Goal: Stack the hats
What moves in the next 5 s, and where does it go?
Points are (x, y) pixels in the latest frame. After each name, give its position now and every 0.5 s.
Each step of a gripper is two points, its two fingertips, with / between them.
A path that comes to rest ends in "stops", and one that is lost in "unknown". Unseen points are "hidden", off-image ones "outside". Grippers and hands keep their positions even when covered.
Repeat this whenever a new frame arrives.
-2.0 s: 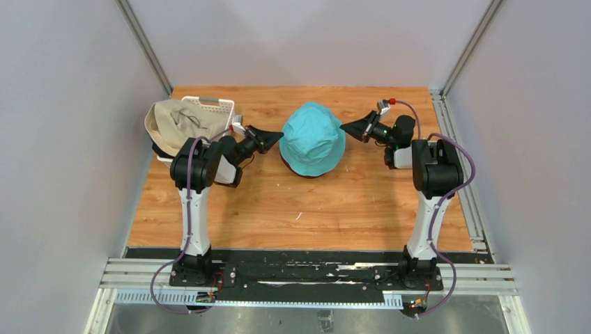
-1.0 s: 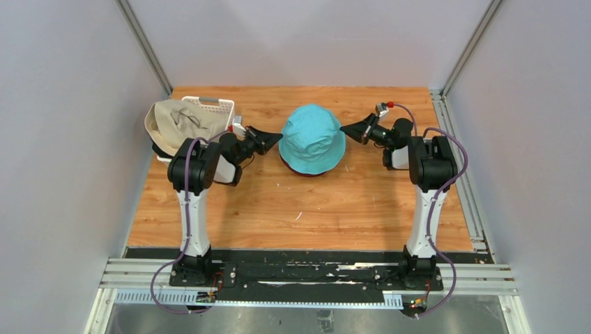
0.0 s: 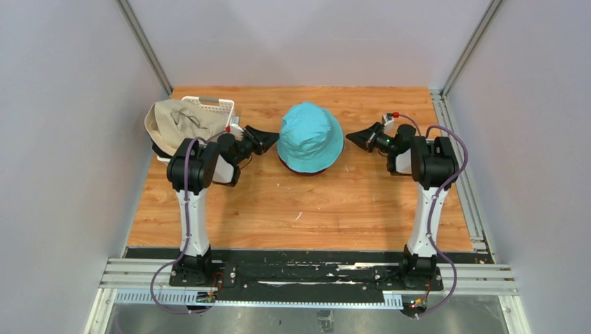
black hat with beige lining: (188, 125) (188, 125) (188, 125) (188, 125) (188, 125) (192, 125) (193, 125) (203, 95) (215, 64) (238, 71) (255, 78)
robot's left gripper: (279, 136)/(279, 134) (275, 131)/(276, 126) (250, 126)/(259, 119) (205, 116)/(220, 110) (181, 130)/(195, 119) (168, 138)/(179, 127) (170, 136)/(178, 128) (181, 118)/(181, 118) (189, 70)/(189, 70) (211, 75)/(211, 75) (231, 75)/(231, 75)
robot's right gripper: (347, 135)/(347, 136) (348, 127)/(349, 132) (353, 115)/(358, 120) (353, 113)/(364, 115) (353, 116)/(367, 117) (352, 115)/(365, 116) (350, 114)/(362, 116) (350, 113)/(362, 115) (338, 117)/(350, 117) (334, 116)/(346, 114) (332, 106)/(343, 103)

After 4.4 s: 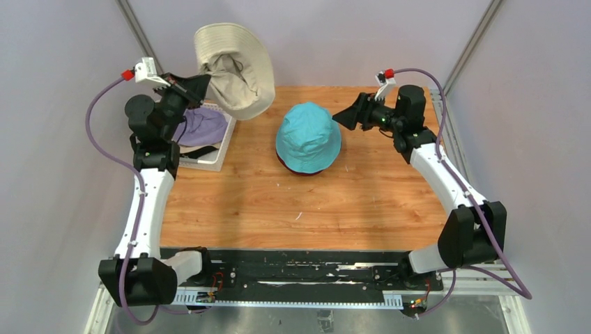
black hat with beige lining: (235, 70) (252, 77) (269, 84) (281, 82) (285, 74) (293, 73) (305, 76) (306, 87) (305, 101) (303, 114) (305, 119)
robot's left gripper: (208, 75)/(208, 75) (229, 73)/(229, 73) (242, 81)/(242, 81) (250, 70)/(250, 70) (257, 62)/(257, 62) (255, 41)/(255, 41) (285, 66)/(285, 66) (287, 87)/(287, 87) (292, 112)/(292, 112) (297, 123)/(298, 123) (299, 132)/(309, 140)
robot's right gripper: (334, 116)/(346, 115) (333, 109)/(343, 106) (333, 103)/(342, 99) (333, 103)/(342, 99) (333, 104)/(342, 100) (336, 102)/(345, 98) (343, 100)/(353, 98) stops

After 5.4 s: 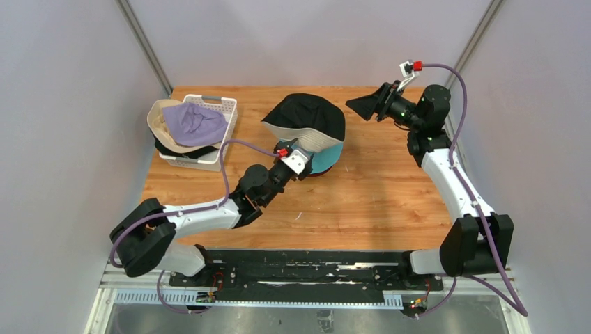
robot's left gripper: (298, 140)/(313, 153) (289, 147)/(309, 162) (259, 114)/(293, 124) (240, 111)/(272, 114) (235, 107)/(262, 104) (244, 112)/(265, 105) (251, 126)/(267, 118) (266, 129)/(275, 117) (272, 130)/(278, 118) (274, 127)/(276, 123) (272, 132)/(273, 131)
robot's right gripper: (348, 102)/(357, 99) (347, 102)/(357, 100) (345, 108)/(354, 107) (345, 118)/(353, 119) (343, 121)/(350, 123) (339, 123)/(345, 125) (338, 125)/(340, 126) stops

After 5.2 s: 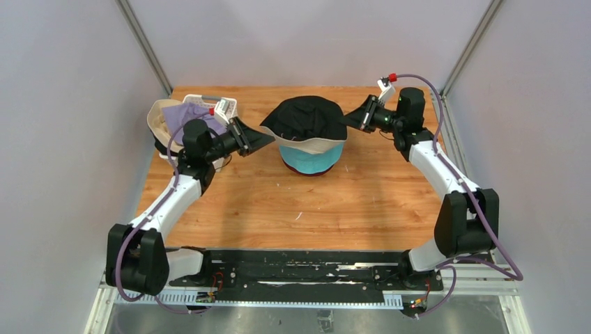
robot's left gripper: (274, 139)/(274, 138) (278, 149)/(281, 147) (264, 116)/(273, 116) (285, 122)/(296, 124) (301, 140)/(311, 144) (309, 154)/(319, 158) (311, 163)/(321, 168) (309, 169)/(320, 172) (290, 148)/(304, 155) (258, 150)/(278, 148) (253, 150)/(269, 142)
robot's right gripper: (339, 120)/(339, 120) (338, 119)/(339, 119) (338, 119)/(339, 119) (338, 117)/(338, 117) (337, 114)/(337, 114) (337, 110)/(338, 110) (338, 110)/(338, 111) (339, 108)/(340, 108) (342, 105)/(342, 105) stops

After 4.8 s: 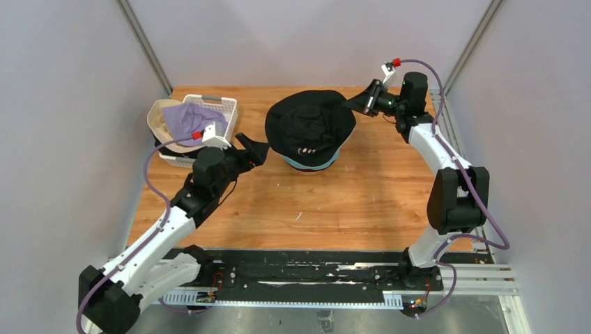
black hat with beige lining: (309, 127) (310, 127) (310, 127) (311, 126) (312, 120) (312, 112) (314, 100) (319, 76) (324, 53) (326, 45) (327, 49)
robot's left gripper: (248, 150)/(267, 143) (259, 155)/(273, 146) (269, 147)/(278, 139) (279, 136)/(280, 135) (283, 130)/(283, 130) (279, 120)/(279, 120) (276, 100)/(276, 100) (271, 83)/(271, 83) (270, 51)/(270, 51) (297, 42)/(297, 42) (301, 60)/(301, 60)
robot's right gripper: (343, 104)/(344, 104) (344, 103)/(344, 103) (344, 103)/(344, 103) (344, 103)/(345, 103) (346, 101)/(346, 102) (348, 94)/(348, 95) (352, 84)/(352, 84) (358, 68)/(358, 68) (373, 36)/(372, 36) (382, 22)/(382, 22) (379, 27)/(378, 27)

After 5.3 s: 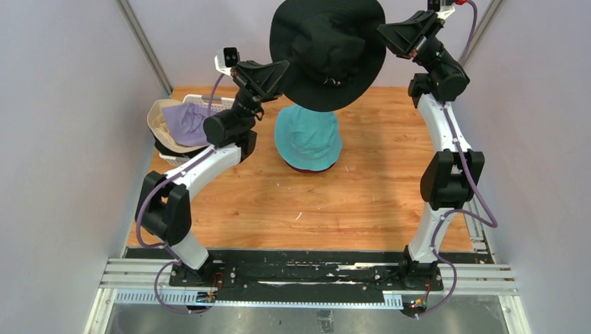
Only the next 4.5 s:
black hat with beige lining: (327, 52) (326, 54) (326, 54) (323, 54) (320, 55) (315, 60) (307, 80) (297, 88) (287, 81) (286, 70)
robot's left gripper: (289, 60)/(289, 60) (295, 52)/(295, 52) (296, 49)/(296, 49) (278, 38)/(278, 38) (280, 16)/(280, 16) (280, 39)/(280, 39) (272, 66)/(272, 66) (279, 63)/(279, 63) (270, 52)/(270, 52) (270, 40)/(270, 40)
robot's right gripper: (379, 25)/(379, 25) (374, 27)/(373, 27) (376, 27)/(376, 27) (373, 33)/(372, 34) (358, 51)/(358, 51) (352, 58)/(352, 58) (347, 71)/(347, 72) (344, 81)/(345, 83) (344, 90)/(351, 90) (335, 127)/(346, 115)

